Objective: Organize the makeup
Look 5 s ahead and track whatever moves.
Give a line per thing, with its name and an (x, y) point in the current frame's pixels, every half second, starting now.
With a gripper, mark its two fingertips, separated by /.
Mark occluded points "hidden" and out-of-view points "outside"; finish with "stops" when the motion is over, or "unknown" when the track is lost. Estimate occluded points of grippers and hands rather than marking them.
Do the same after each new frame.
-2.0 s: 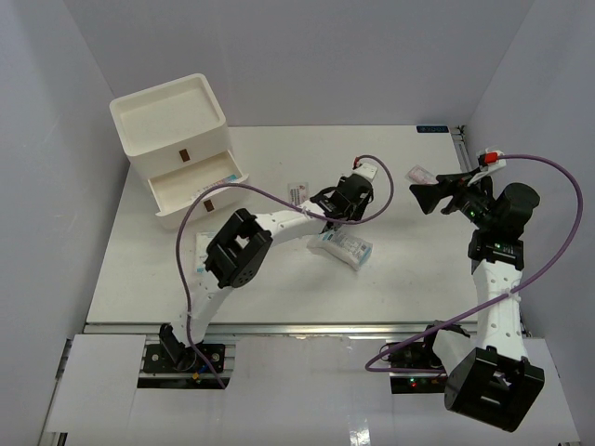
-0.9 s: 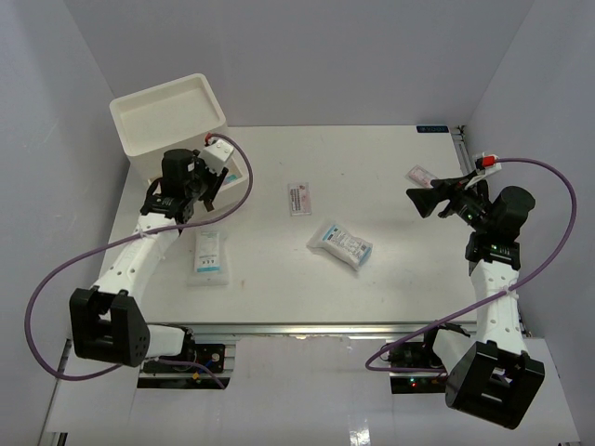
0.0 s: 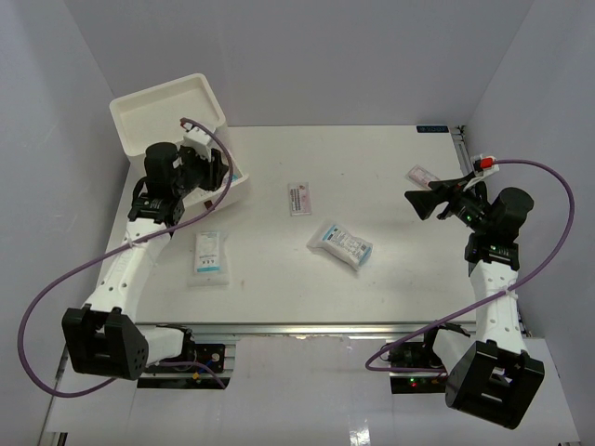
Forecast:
white drawer organizer: (178, 148) (178, 148) (178, 148) (174, 144) (166, 136) (162, 128) (160, 125) (160, 125) (154, 124) stops
white drawer with brown tab: (198, 187) (198, 187) (198, 187) (193, 183) (181, 177) (178, 166) (175, 164) (175, 164) (162, 163) stops
white drawer with brown tab: (198, 198) hidden hidden hidden hidden hidden hidden hidden (165, 175) stops
white cosmetic tube: (199, 189) hidden (193, 183) (188, 181) (180, 174) (177, 163) (173, 162) (173, 161) (161, 159) (155, 158) (155, 158)
robot's left gripper: (216, 161)/(228, 167) (247, 209)/(249, 210) (227, 213)/(231, 214) (208, 202)/(234, 215) (205, 199)/(230, 211) (199, 175)/(226, 185) (197, 173)/(224, 181) (192, 178)/(219, 183) (170, 184)/(198, 187) (161, 182)/(190, 182) (162, 190)/(187, 177)

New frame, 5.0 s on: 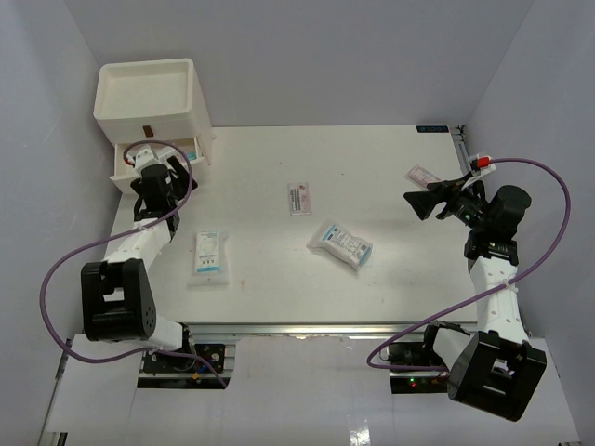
white drawer organizer: (153, 124) (153, 124) (153, 124) (156, 124) (185, 124) (204, 124) stops
white drawer with brown tab: (158, 162) (158, 162) (158, 162) (160, 163) (183, 166) (198, 167) stops
white cosmetic tube: (155, 158) hidden (155, 158) hidden (192, 164) (196, 164) stops
robot's left gripper: (162, 190)/(186, 176) (167, 125)/(197, 124) (179, 101)/(207, 105) (193, 102)/(200, 104) (217, 108)/(223, 109) (244, 112)/(256, 114) (213, 86)/(239, 89) (158, 134)/(192, 127) (154, 181)/(177, 163) (181, 215)/(192, 194) (188, 222)/(195, 201)
robot's right gripper: (406, 192)/(427, 184) (405, 193)/(426, 185) (404, 194)/(424, 187) (402, 196)/(421, 188) (402, 196)/(422, 187) (388, 203)/(406, 190) (290, 214)/(289, 205) (226, 209)/(225, 200) (242, 147)/(248, 118) (220, 144)/(226, 112) (220, 139)/(229, 108)

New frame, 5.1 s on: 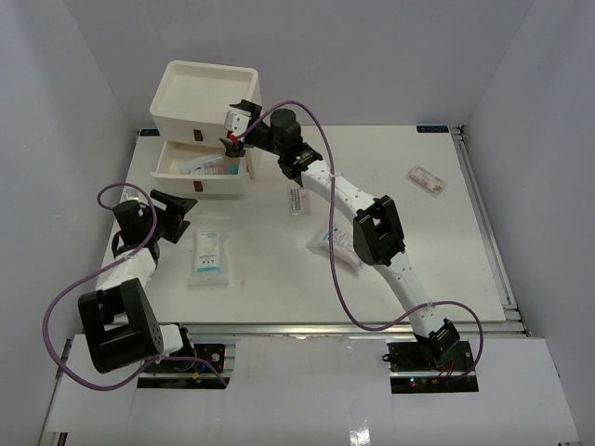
white drawer with brown tab: (202, 167) (202, 167) (202, 167) (202, 161) (207, 146) (210, 139) stops
robot's left gripper: (188, 221)/(195, 201) (190, 222)/(196, 202) (188, 215)/(195, 196) (190, 199)/(196, 182) (188, 168)/(197, 153) (191, 161)/(201, 147) (195, 169)/(206, 154) (203, 179)/(212, 167) (204, 166)/(218, 162) (207, 175)/(220, 173) (204, 176)/(219, 174)
robot's right gripper: (220, 138)/(229, 107) (224, 139)/(230, 113) (227, 134)/(230, 118) (230, 133)/(232, 121) (232, 133)/(234, 121) (234, 140)/(237, 123) (244, 133)/(251, 109) (292, 148)/(301, 125) (324, 216)/(325, 194) (331, 228)/(332, 205) (332, 229)/(332, 207)

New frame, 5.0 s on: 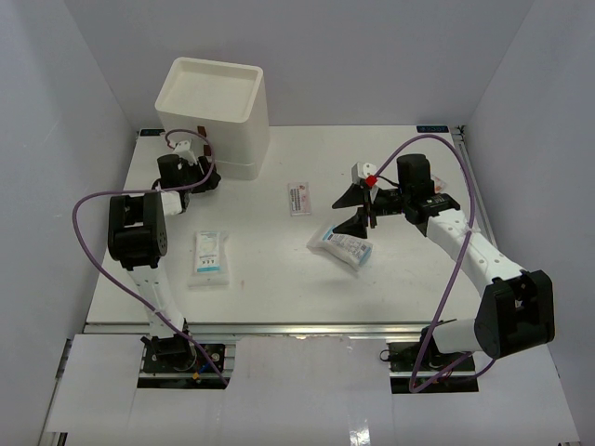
white drawer with brown tab: (215, 160) (215, 159) (214, 167) (216, 183) stops
clear case of false eyelashes: (299, 199) (299, 199) (299, 199) (299, 199) (299, 199) (299, 199) (299, 199) (299, 199) (299, 199) hidden (216, 172)
robot's left gripper: (205, 178)/(220, 176) (210, 166)/(217, 165) (212, 176)/(212, 176) (204, 190)/(218, 186) (213, 177)/(234, 176) (295, 187)/(321, 191) (283, 196)/(309, 197) (286, 198)/(311, 200) (289, 199)/(309, 201) (264, 176)/(287, 182) (204, 178)/(214, 159)
robot's right gripper: (332, 229)/(332, 207) (332, 230)/(333, 208) (333, 230)/(333, 208) (334, 233)/(334, 210) (336, 222)/(345, 201) (366, 190)/(390, 180) stops

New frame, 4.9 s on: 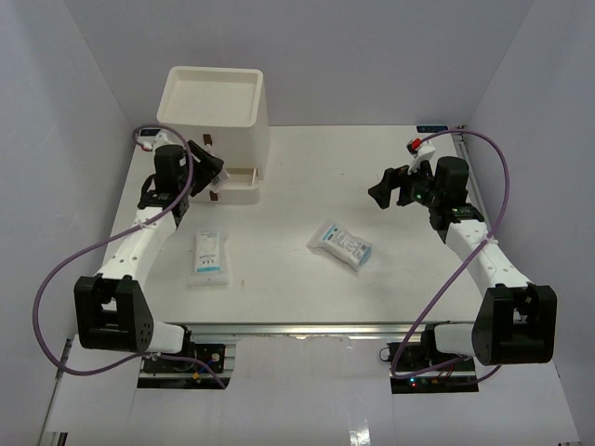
small pink makeup case: hidden hidden hidden hidden hidden (426, 179) (426, 179) (426, 179) (427, 179) (428, 183) (423, 194)
robot's left gripper: (207, 176)/(223, 161) (210, 177)/(209, 156) (208, 174)/(204, 153) (210, 179)/(204, 152) (210, 175)/(209, 149) (214, 186)/(228, 181) (211, 200)/(230, 202) stops
robot's right gripper: (369, 190)/(393, 180) (369, 190)/(393, 181) (369, 191)/(393, 182) (369, 191)/(393, 182) (378, 195)/(401, 181) (405, 190)/(424, 174) (416, 186)/(430, 168) (422, 188)/(435, 168) (429, 191)/(439, 172) (431, 196)/(436, 181) (423, 213)/(429, 197)

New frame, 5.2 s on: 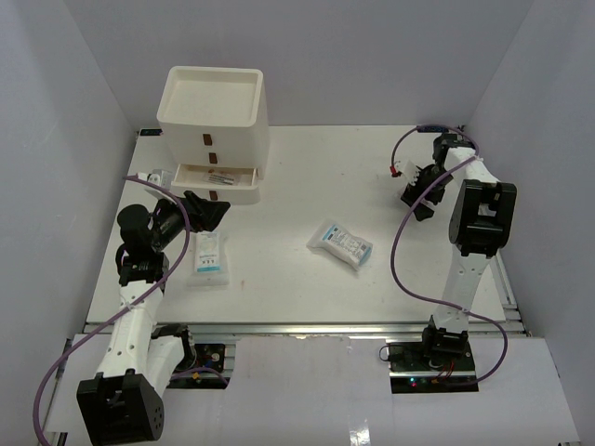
small pink makeup case: (419, 200) (412, 203) (412, 203) (411, 203) (390, 203) hidden (220, 153) (221, 163) hidden (232, 179) (232, 179)
robot's left gripper: (207, 200)/(228, 203) (207, 199)/(228, 203) (206, 199)/(228, 203) (207, 199)/(228, 203) (213, 199)/(233, 206) (189, 194)/(216, 199) (160, 204)/(191, 199) (156, 207)/(188, 200) (156, 207)/(188, 200) (177, 205)/(205, 201) (212, 229)/(220, 216)
robot's right gripper: (418, 220)/(426, 201) (409, 212)/(424, 195) (402, 217)/(422, 207) (404, 215)/(420, 208) (392, 219)/(407, 209) (277, 199)/(281, 177) (229, 183)/(233, 163) (234, 174)/(241, 152) (235, 183)/(243, 158) (246, 197)/(250, 166) (335, 214)/(336, 209)

